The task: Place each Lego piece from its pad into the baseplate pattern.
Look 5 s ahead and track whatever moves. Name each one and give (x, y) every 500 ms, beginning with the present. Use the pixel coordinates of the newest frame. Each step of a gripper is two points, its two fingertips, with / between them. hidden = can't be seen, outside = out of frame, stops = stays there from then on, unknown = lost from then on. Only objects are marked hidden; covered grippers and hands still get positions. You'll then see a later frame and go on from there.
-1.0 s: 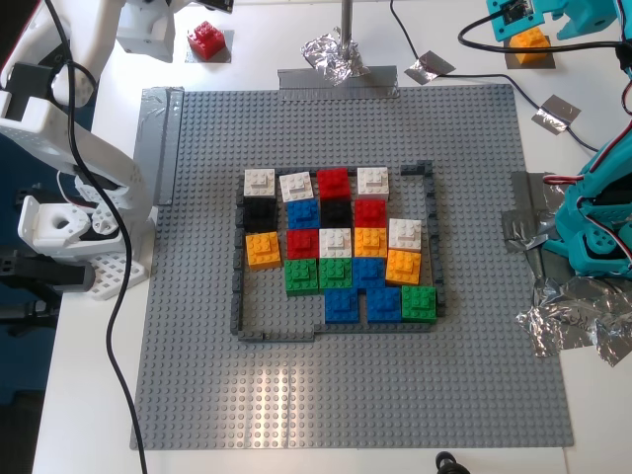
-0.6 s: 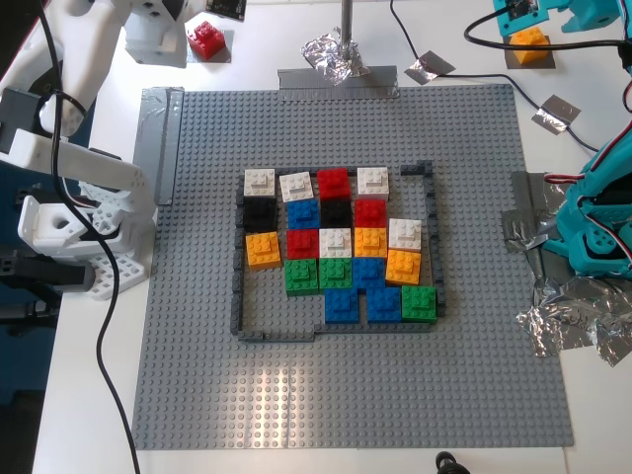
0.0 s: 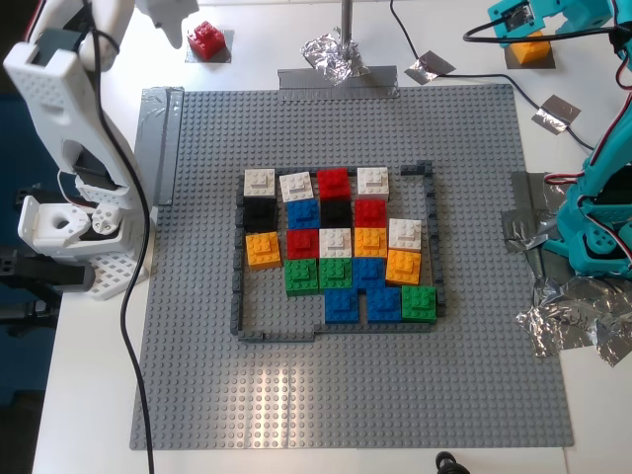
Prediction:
red lego brick: (206, 40) (206, 40) (206, 41) (205, 41) (203, 41) (202, 42) (202, 43) (202, 44) (211, 78) (222, 119) (233, 161)
left gripper: (178, 47)/(193, 12) (196, 29)/(193, 8) (211, 35)/(195, 14) (211, 38)/(196, 19) (210, 41)/(198, 24) (208, 43)/(198, 28) (206, 43)/(198, 29) (204, 43)/(198, 29) (209, 76)/(209, 64) (216, 117)/(223, 107) (224, 158)/(237, 150)
right gripper: (556, 35)/(542, 16) (546, 30)/(530, 13) (539, 40)/(523, 22) (538, 43)/(524, 24) (538, 45)/(525, 27) (537, 48)/(526, 30) (536, 51)/(526, 34) (534, 54)/(526, 38) (510, 62)/(501, 48) (479, 71)/(468, 59) (449, 81)/(436, 71)

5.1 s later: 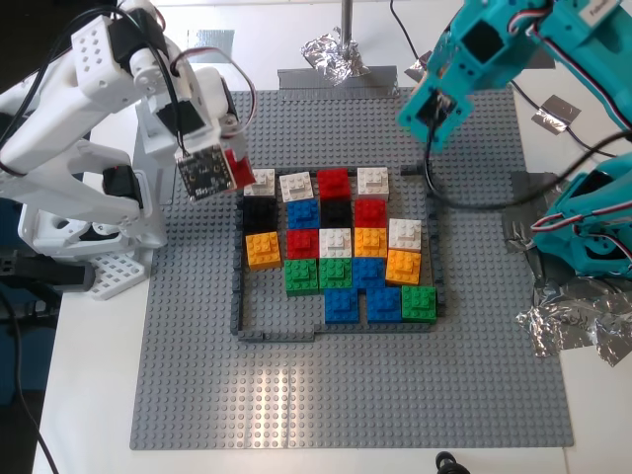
red lego brick: (235, 169) (261, 221) (287, 274) (302, 306) (302, 305) (306, 302) stops
orange lego brick: hidden hidden hidden (411, 177) (410, 181) (409, 184) (403, 185) stops
left gripper: (225, 166)/(240, 159) (252, 217)/(267, 213) (279, 268)/(295, 267) (294, 301)/(309, 301) (294, 300)/(309, 300) (297, 297)/(315, 295) (290, 267)/(314, 262) (273, 190)/(300, 182) (260, 118)/(284, 100) outside outside
right gripper: (442, 83)/(430, 73) (433, 117)/(420, 109) (424, 151)/(410, 144) (418, 171)/(403, 167) (418, 174)/(403, 171) (417, 177)/(402, 175) (412, 177)/(394, 174) (411, 177)/(387, 172) (431, 130)/(407, 123) (473, 79)/(455, 64) (517, 61)/(503, 42)

